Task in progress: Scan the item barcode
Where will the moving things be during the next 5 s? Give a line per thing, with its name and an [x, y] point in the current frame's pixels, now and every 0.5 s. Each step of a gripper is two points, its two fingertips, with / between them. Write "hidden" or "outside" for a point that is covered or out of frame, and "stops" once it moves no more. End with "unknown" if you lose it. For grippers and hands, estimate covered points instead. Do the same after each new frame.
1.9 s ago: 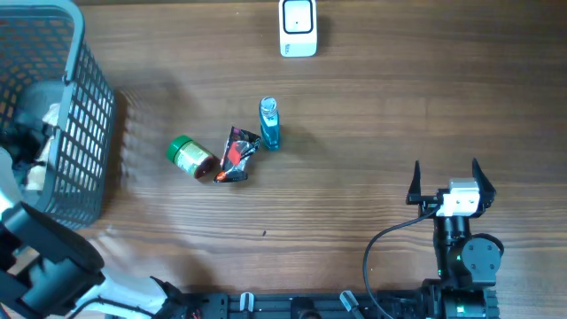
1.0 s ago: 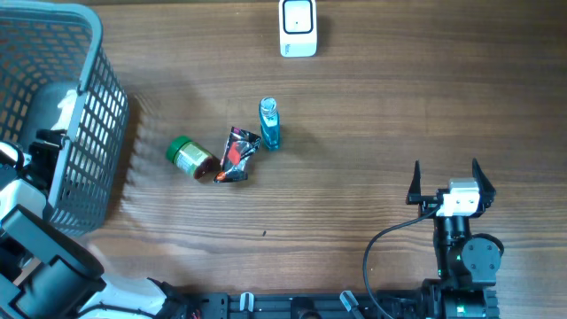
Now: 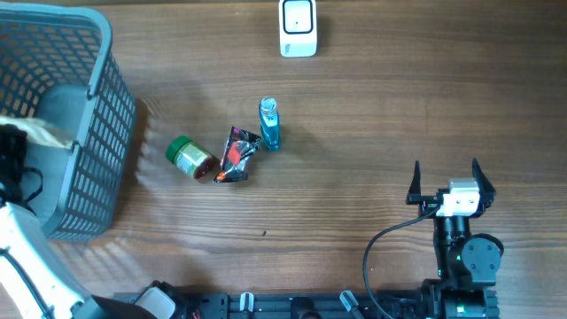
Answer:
beige snack pouch: [35, 132] [21, 96] [163, 93] [291, 131] [334, 157] [335, 169] [330, 169] stops
robot's left gripper: [13, 129]/[13, 129] outside [116, 54]/[116, 54] [293, 101]/[293, 101] [349, 151]/[349, 151] [325, 118]/[371, 128] [256, 5]/[325, 8] [23, 16]/outside [54, 34]/[118, 14] outside [75, 4]/outside
robot's right gripper: [416, 162]/[470, 159] [416, 162]/[470, 159] [416, 162]/[470, 159] [417, 162]/[470, 159] [416, 162]/[470, 159] [416, 162]/[470, 159] [416, 162]/[470, 159] [416, 162]/[470, 159] [403, 167]/[438, 165] [414, 188]/[438, 190] [396, 149]/[425, 166]

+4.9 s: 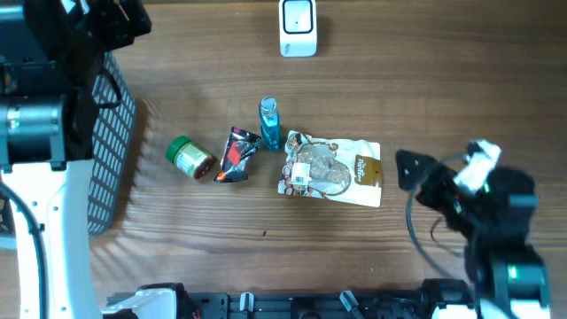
robot's left gripper: outside [165, 42]/[216, 39] [271, 101]/[315, 118] [315, 129]/[315, 129] [318, 136]/[319, 136] [313, 134]/[313, 134] [310, 138]/[310, 138] [310, 140]/[310, 140] [309, 139]/[309, 139] [307, 136]/[307, 136] [305, 137]/[305, 137]
robot's right gripper: [398, 153]/[428, 169] [395, 135]/[421, 150] [404, 148]/[405, 148] [409, 155]/[410, 155] [377, 167]/[377, 167] [346, 165]/[346, 165] [344, 166]/[344, 166] [351, 165]/[351, 165] [352, 156]/[353, 156] [332, 159]/[332, 160] [333, 170]/[334, 170]

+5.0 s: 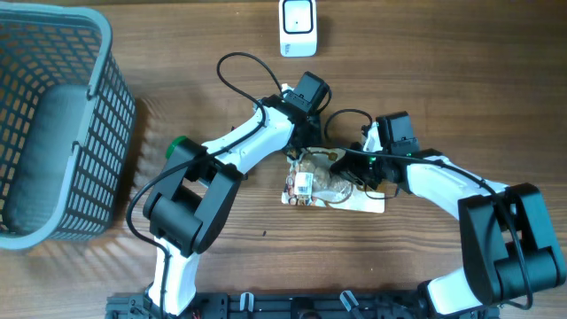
beige snack pouch: [334, 179] [365, 182] [365, 182] [363, 181] [364, 178] [365, 177] [366, 177] [367, 176] [369, 174] [370, 172] [373, 159]
robot's left gripper: [305, 137]/[305, 137] [303, 137]/[303, 137] [310, 120]/[313, 120] [324, 138]/[324, 138] [329, 155]/[329, 155] [331, 170]/[331, 170] [333, 170]/[333, 170] [333, 170]/[333, 170] [332, 170]/[334, 170] [321, 163]/[358, 164] [319, 113]/[361, 115]
robot's right gripper: [333, 170]/[334, 170] [341, 132]/[364, 148] [412, 170]/[435, 199] [382, 183]/[388, 213] [384, 177]/[392, 203] [384, 178]/[392, 203] [372, 172]/[384, 193] [371, 167]/[380, 183] [367, 167]/[372, 175] [366, 166]/[369, 171] [374, 159]/[376, 164]

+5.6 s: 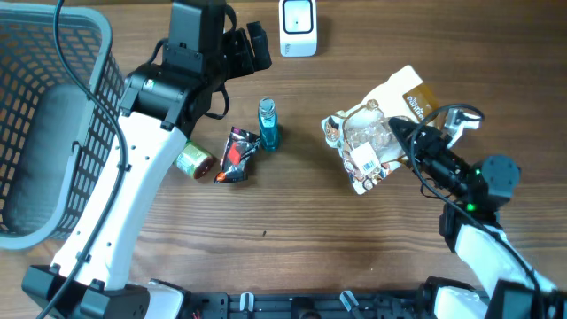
beige snack pouch: [379, 129] [368, 107] [379, 65] [364, 38] [325, 22] [287, 7] [272, 4] [265, 7] [251, 14] [242, 10] hidden
robot's left gripper: [215, 48]/[265, 37] [205, 60]/[255, 49] [203, 65]/[252, 54] [172, 62]/[223, 49] [154, 69]/[206, 56] [151, 81]/[203, 70] [151, 82]/[203, 72] [150, 86]/[202, 77] stops
robot's right gripper: [389, 124]/[388, 127] [352, 85]/[353, 92] [357, 76]/[360, 82] outside outside outside [262, 6]/outside [260, 8]/outside [251, 23]/[253, 15] [253, 31]/[253, 22] [248, 3]/outside

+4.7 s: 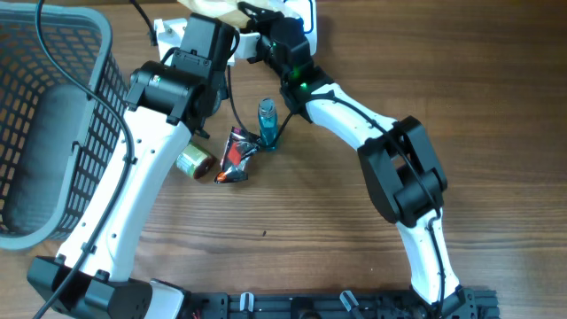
beige snack pouch: [235, 5] hidden [526, 126] [532, 135] [540, 148] stops
blue mouthwash bottle: [268, 124] [268, 124] [268, 124] [268, 124] [268, 124] [274, 124] [303, 124] [315, 125] stops
robot's left gripper: [150, 86]/[202, 77] [150, 86]/[202, 77] [150, 87]/[202, 78] [150, 87]/[202, 78] [150, 87]/[202, 77] [176, 85]/[228, 79] [232, 114]/[275, 103] [223, 109]/[266, 97] [213, 116]/[256, 105] stops
robot's right gripper: [239, 16]/[240, 6] outside [509, 63]/[518, 72] [549, 114]/[564, 138] [516, 84]/[542, 125] [408, 125]/[441, 148] [410, 128]/[446, 150] [366, 116]/[389, 137] [333, 85]/[338, 121] [335, 88]/[344, 119] [344, 96]/[356, 122]

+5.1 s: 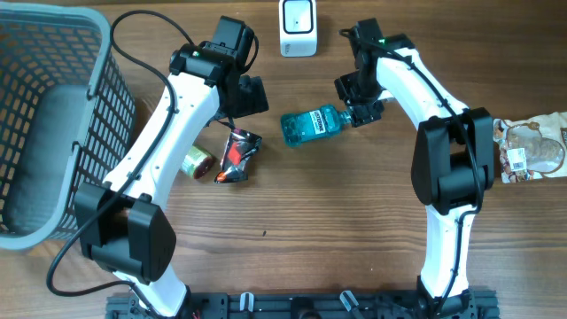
blue mouthwash bottle: [315, 125] [315, 125] [307, 131] [312, 132] [320, 111] [327, 91] [324, 86] [312, 97] [314, 102] stops
robot's left gripper: [212, 116]/[256, 105] [212, 116]/[256, 105] [212, 116]/[256, 105] [212, 116]/[256, 105] [212, 116]/[256, 105] [212, 116]/[256, 105] [212, 116]/[256, 105] [212, 116]/[256, 105] [212, 116]/[256, 105] [212, 116]/[256, 105] [160, 102]/[203, 82]
robot's right gripper: [343, 99]/[354, 124] [333, 105]/[342, 125] [332, 117]/[338, 129] [338, 114]/[345, 123] [336, 93]/[348, 97] [337, 71]/[351, 72] [331, 55]/[345, 51] [307, 83]/[321, 79] [295, 89]/[336, 78] [363, 113]/[386, 160] [335, 59]/[357, 103]

